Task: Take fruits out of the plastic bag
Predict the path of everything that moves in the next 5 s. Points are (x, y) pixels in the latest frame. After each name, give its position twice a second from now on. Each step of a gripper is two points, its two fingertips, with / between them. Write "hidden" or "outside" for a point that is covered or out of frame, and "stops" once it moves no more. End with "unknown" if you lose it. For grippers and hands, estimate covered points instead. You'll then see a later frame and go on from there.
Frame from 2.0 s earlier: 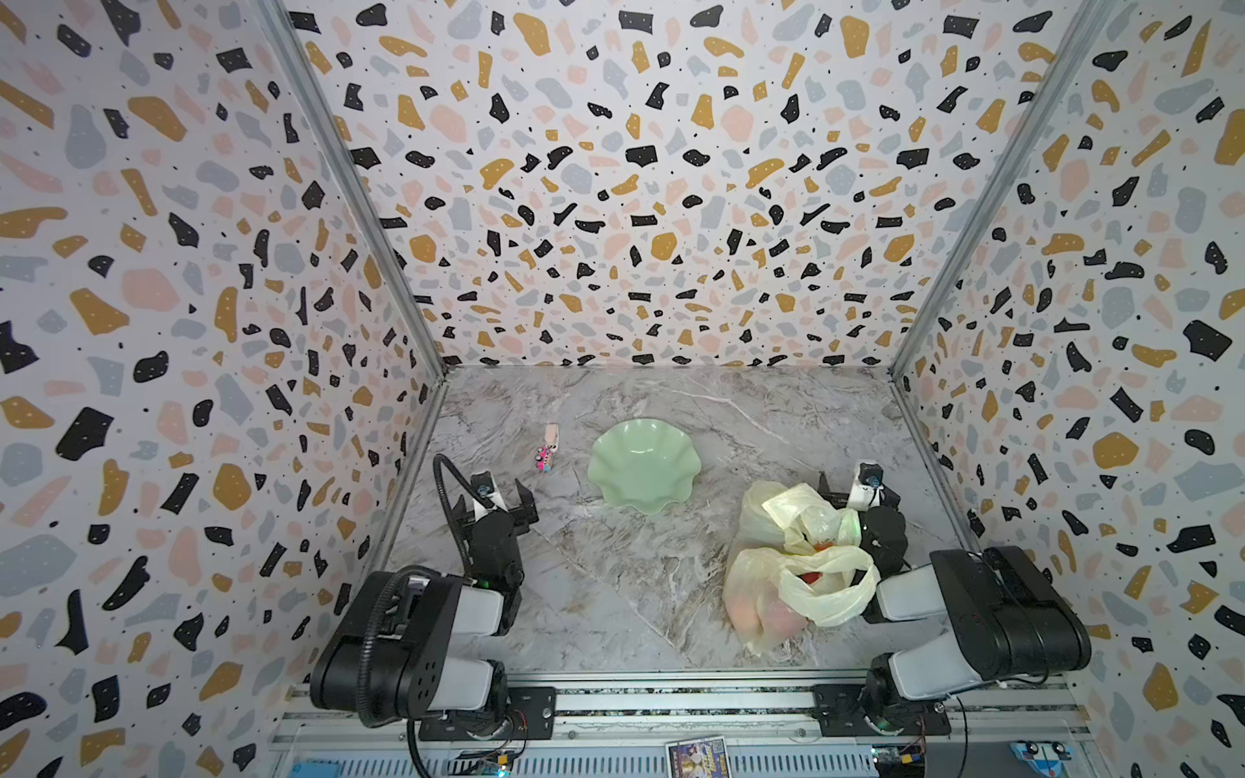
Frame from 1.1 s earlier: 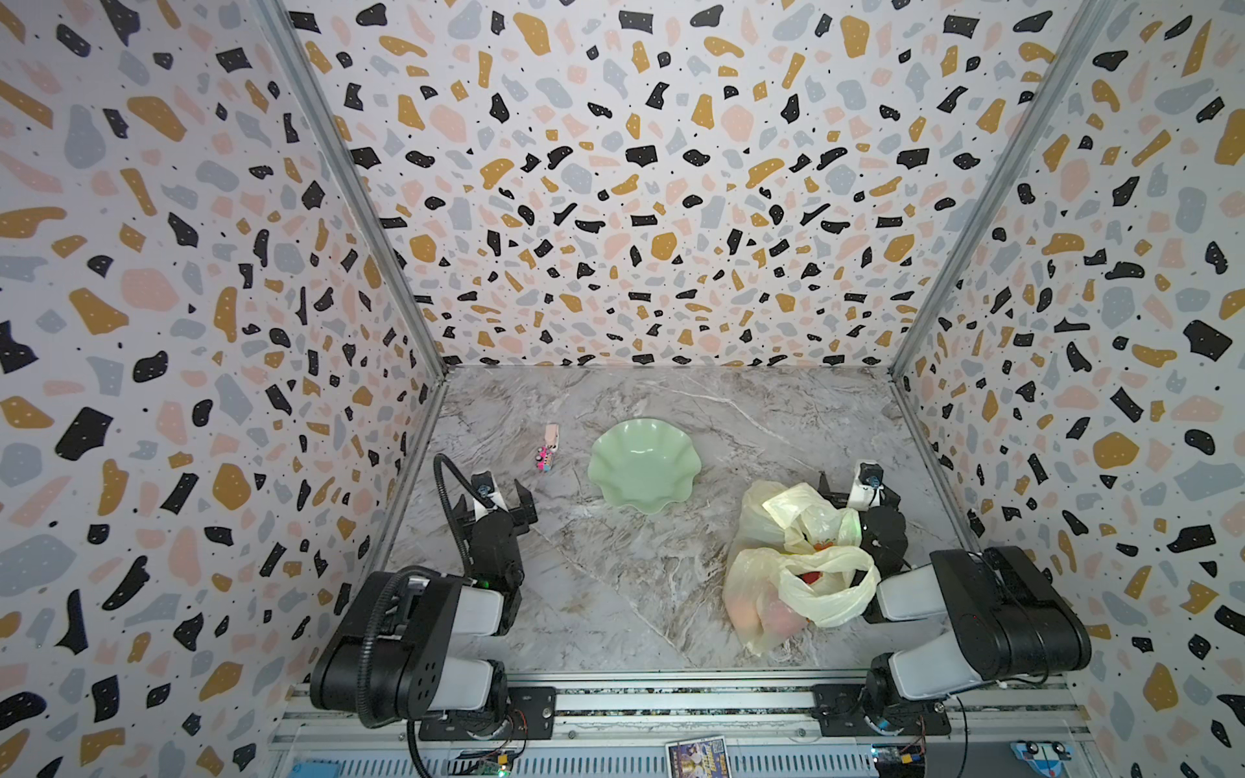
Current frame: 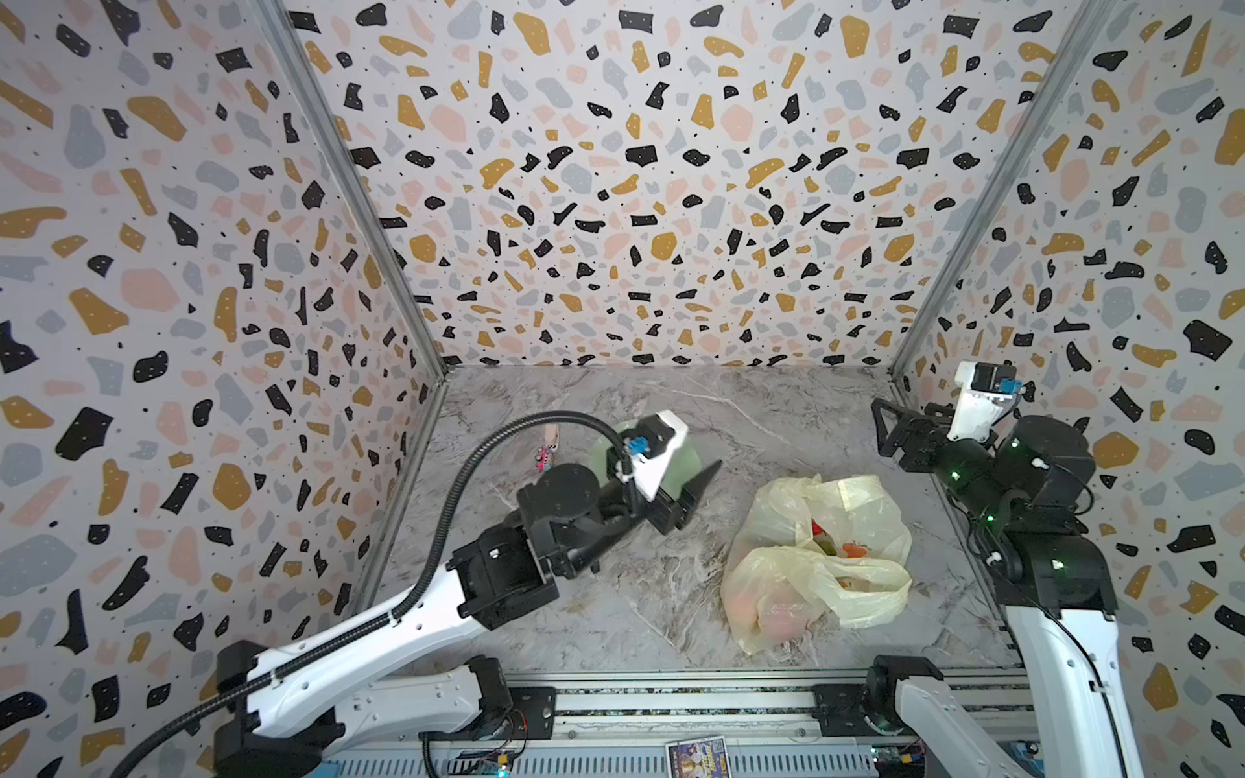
pale yellow plastic bag: (813, 560) (813, 560) (813, 560) (812, 560) (807, 541) (796, 499) (825, 447) (823, 451) (818, 455) (823, 455) (820, 468)
green grapes: (827, 545) hidden hidden hidden hidden hidden hidden (805, 467) hidden hidden (827, 486)
dark grapes: hidden hidden hidden hidden hidden hidden (833, 434) (831, 448) (835, 454) stops
red strawberry: (852, 550) (852, 550) hidden hidden hidden hidden hidden hidden hidden (848, 465) (848, 471)
robot's left gripper: (677, 425)/(717, 460) (809, 505)/(841, 563) (869, 546)/(889, 608) (870, 565)/(880, 600) (833, 531)/(834, 532) (773, 392)/(773, 392) (770, 357)/(771, 357) (707, 421)/(736, 428) (747, 357)/(796, 385) (787, 408)/(816, 461) (799, 431)/(818, 479)
robot's right gripper: (877, 402)/(927, 406) (854, 441)/(894, 430) (844, 497)/(888, 466) (836, 508)/(868, 483) (860, 469)/(860, 469) (896, 400)/(897, 400) (937, 367)/(938, 367) (900, 451)/(933, 459) (888, 423)/(940, 435) (914, 415)/(920, 416) (903, 447)/(904, 447)

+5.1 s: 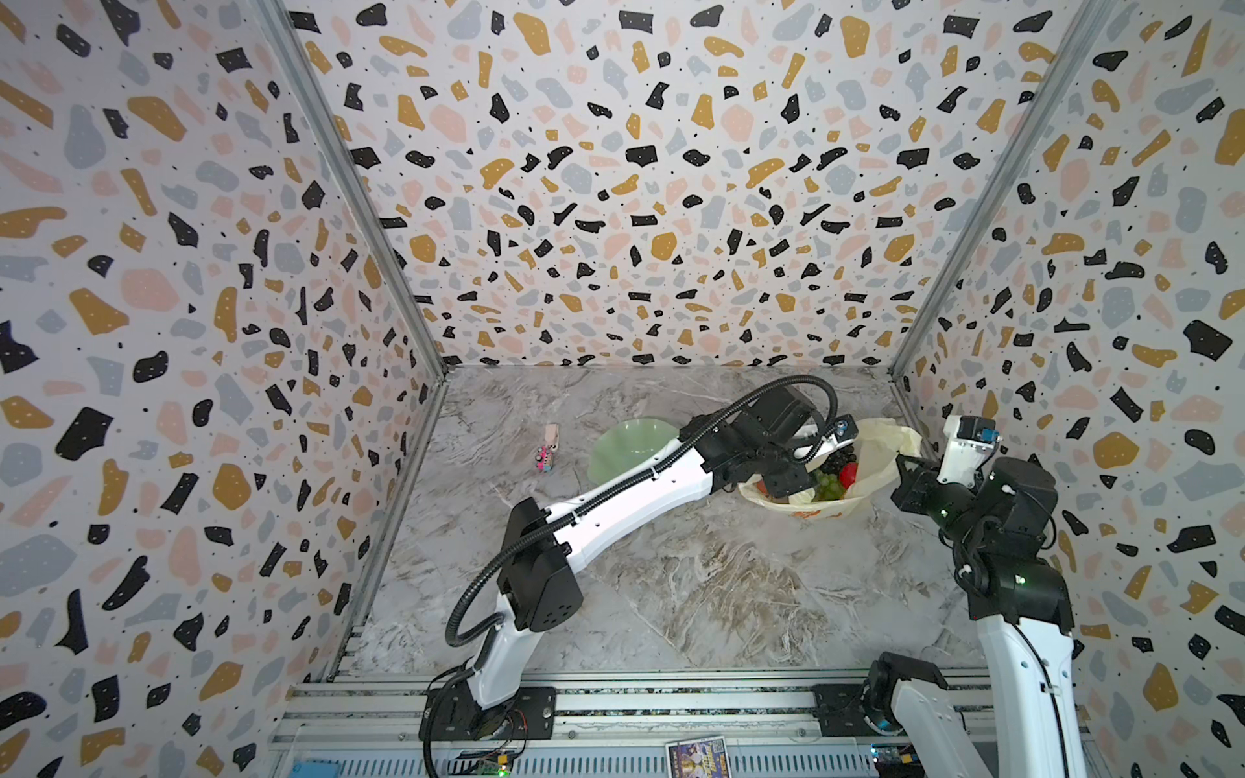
pale yellow plastic bag: (819, 471) (803, 477) (798, 482) (794, 482) (786, 466) (777, 454) (770, 460) (785, 417) (801, 398) (784, 450) (784, 454)
red apple: hidden (794, 486) (794, 490) hidden hidden hidden hidden hidden hidden (780, 461) (779, 468)
green grapes: (827, 486) (827, 490) hidden hidden hidden hidden hidden hidden hidden (798, 454) (790, 459)
dark grapes: (837, 461) hidden hidden hidden hidden (800, 455) hidden hidden hidden (794, 426) hidden
red strawberry: (848, 473) (844, 480) hidden hidden hidden (821, 484) hidden hidden hidden hidden hidden
robot's left gripper: (797, 440)/(811, 478) (709, 447)/(724, 461) (766, 447)/(785, 499) (751, 474)/(752, 515) (724, 453)/(724, 453) (712, 312)/(713, 312) (716, 361)/(717, 361) (739, 287)/(740, 287) (724, 312)/(725, 312) (704, 432)/(704, 432) (718, 419)/(745, 436)
robot's right gripper: (899, 456)/(900, 456) (875, 499)/(876, 499) (851, 535)/(851, 535) (848, 546)/(849, 546) (849, 549)/(850, 549) (852, 542)/(853, 542) (860, 513)/(860, 513) (892, 348)/(892, 348) (910, 359)/(911, 359) (854, 507)/(855, 507) (836, 526)/(837, 527)

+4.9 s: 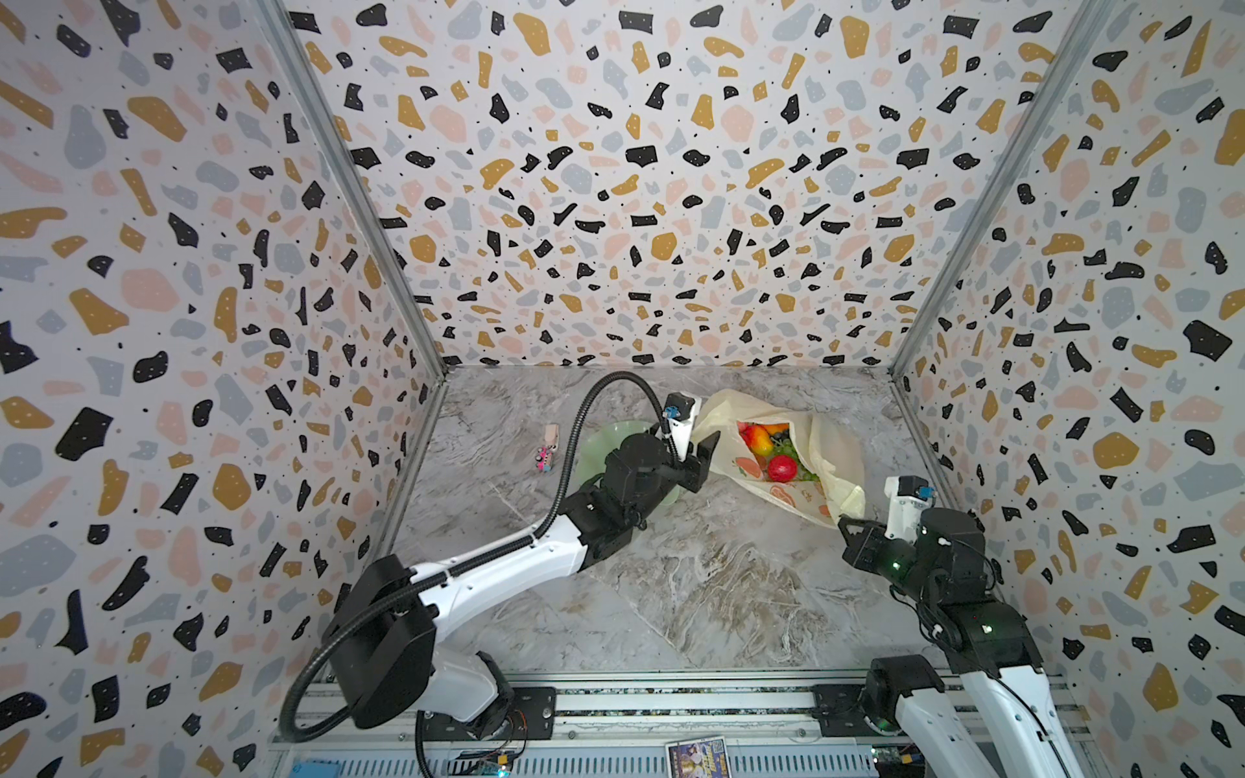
pale yellow plastic bag: (784, 453) (782, 456) (782, 459) (788, 478) (788, 482) (788, 481) (789, 478) stops
green grapes: (790, 459) hidden hidden hidden (802, 480) hidden (813, 484) stops
red-orange mango: (757, 440) (757, 441) (757, 442) (761, 465) hidden (751, 453) hidden hidden (757, 447) (760, 441) (763, 436)
robot's left gripper: (692, 421)/(718, 434) (805, 460)/(817, 470) (794, 475)/(809, 488) (759, 503)/(780, 517) (756, 496)/(779, 510) (785, 455)/(809, 468) (768, 457)/(793, 470) (755, 465)/(784, 485) (766, 479)/(779, 493) (790, 442)/(815, 459) (784, 444)/(813, 458)
robot's right gripper: (840, 522)/(840, 522) (838, 539)/(839, 540) (841, 535)/(841, 535) (843, 534)/(844, 535) (846, 527)/(847, 528) (840, 530)/(841, 530) (851, 506)/(852, 506) (857, 492)/(858, 492) (875, 490)/(876, 490) (862, 521)/(862, 522) (854, 537)/(854, 537)

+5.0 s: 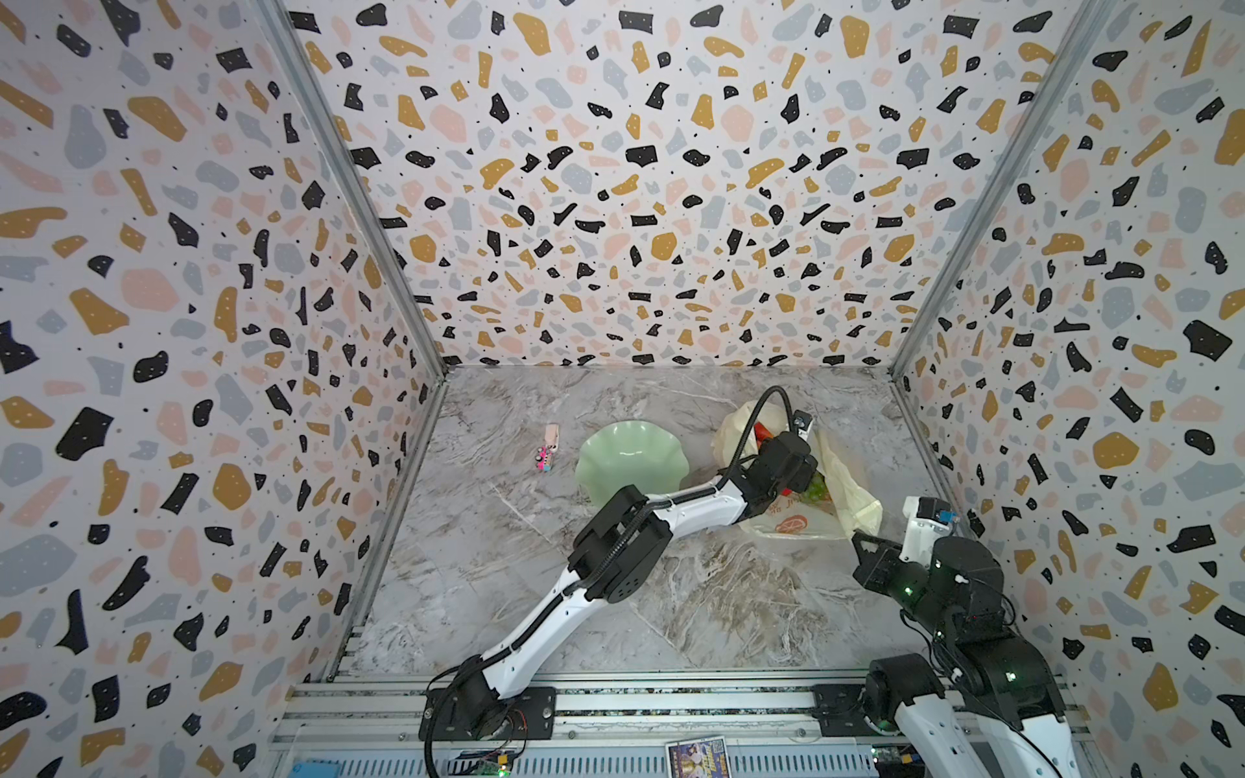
green grapes: (813, 488) (811, 488) (810, 487) (808, 485) (807, 484) (807, 482) (794, 475) stops
robot's left gripper: (784, 444)/(813, 458) (782, 456)/(801, 464) (786, 448)/(805, 457) (793, 436)/(813, 445) (786, 451)/(805, 461) (795, 428)/(816, 439) (723, 384)/(747, 394) (610, 420)/(632, 420) (627, 450)/(646, 450) (631, 445)/(655, 445) (630, 444)/(657, 443)

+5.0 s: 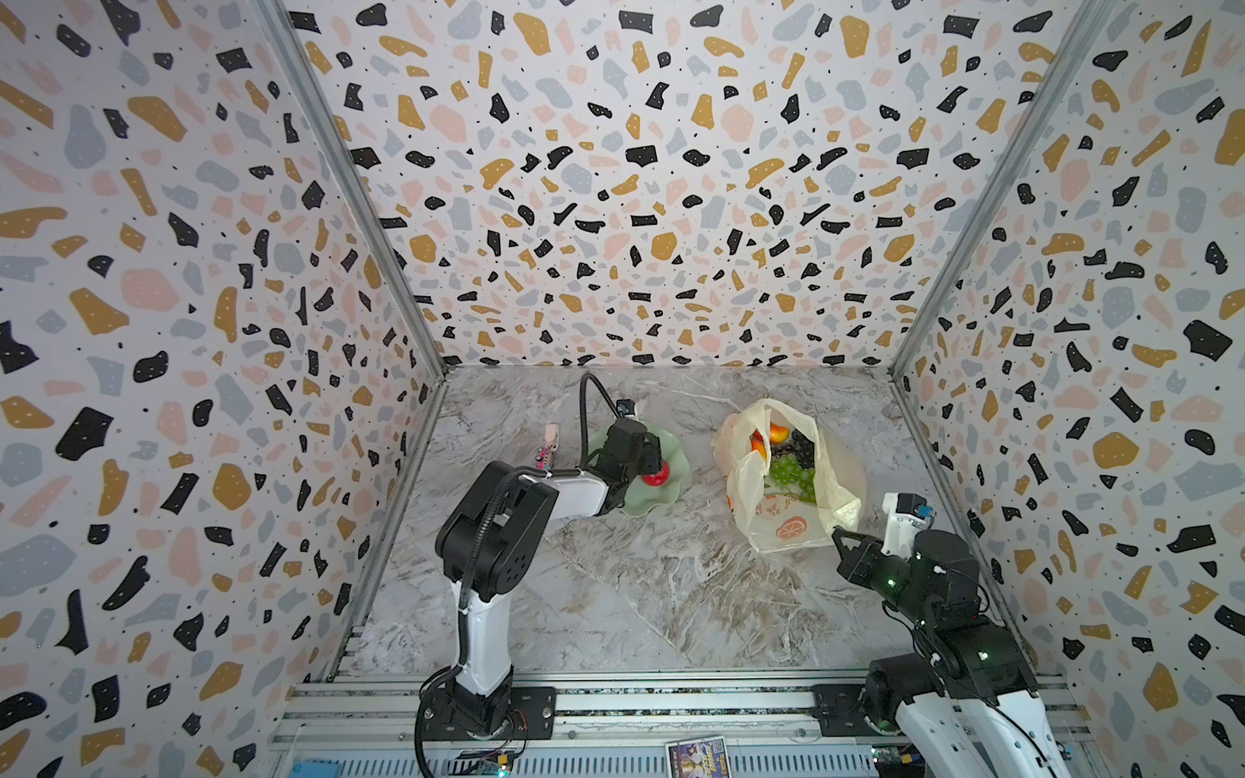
robot's left gripper: (630, 444)/(657, 443) (630, 443)/(657, 442) (653, 410)/(682, 411) (773, 434)/(797, 445) (804, 486)/(819, 494) (779, 460)/(801, 468) (779, 461)/(801, 470) (776, 454)/(799, 462) (778, 454)/(802, 462) (778, 460)/(793, 465) (787, 463)/(788, 464)
robot's right gripper: (834, 533)/(834, 534) (834, 533)/(835, 533) (833, 526)/(834, 526) (842, 514)/(843, 514) (841, 520)/(841, 520) (843, 522)/(843, 522) (865, 493)/(865, 493) (858, 506)/(859, 506) (849, 518)/(850, 518) stops

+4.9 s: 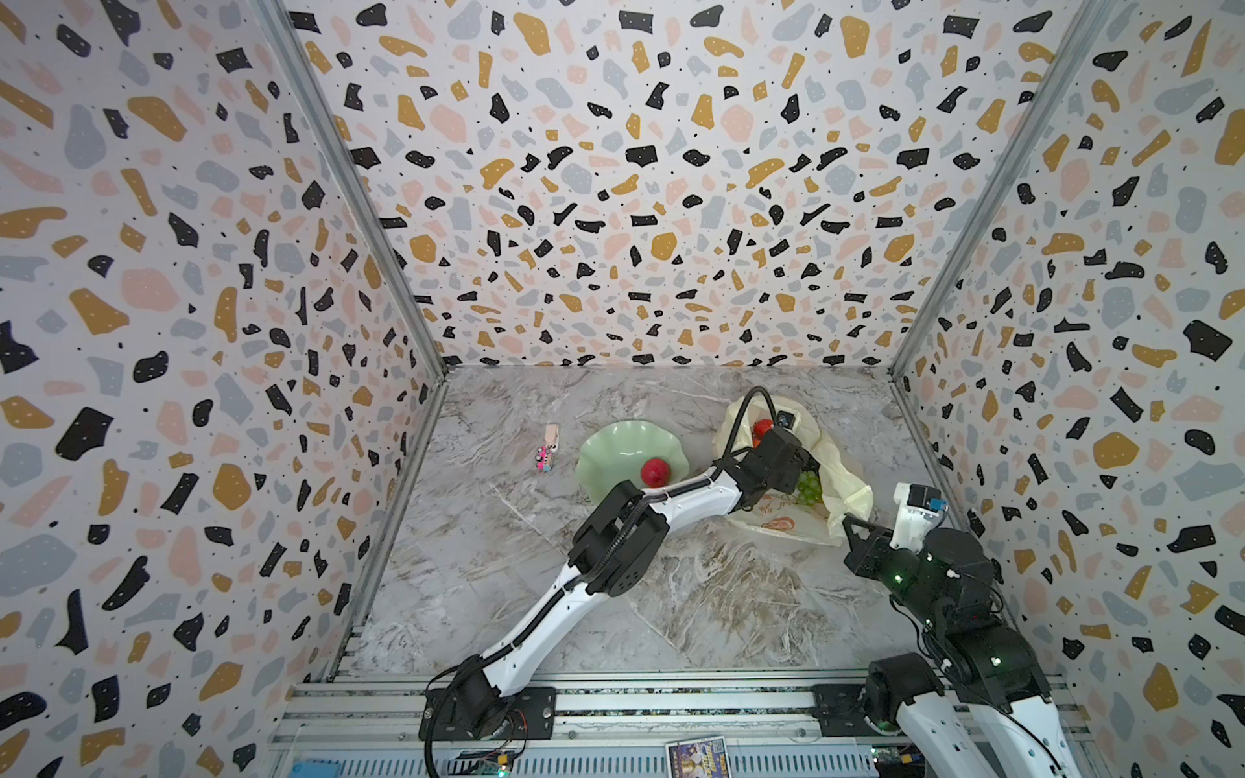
green grapes: (805, 488) (807, 486) (804, 477) (802, 465) (803, 457) (809, 454) (808, 436) (803, 410) (771, 367) (702, 357) (640, 403)
robot's left gripper: (787, 463)/(788, 463) (791, 462)/(791, 462) (802, 447)/(803, 447) (800, 443)/(801, 443) (799, 442)/(800, 442) (814, 436)/(815, 436) (811, 407)/(811, 408) (801, 383)/(802, 384) (766, 337)/(767, 338) (684, 322)/(684, 322) (631, 380)/(631, 380)

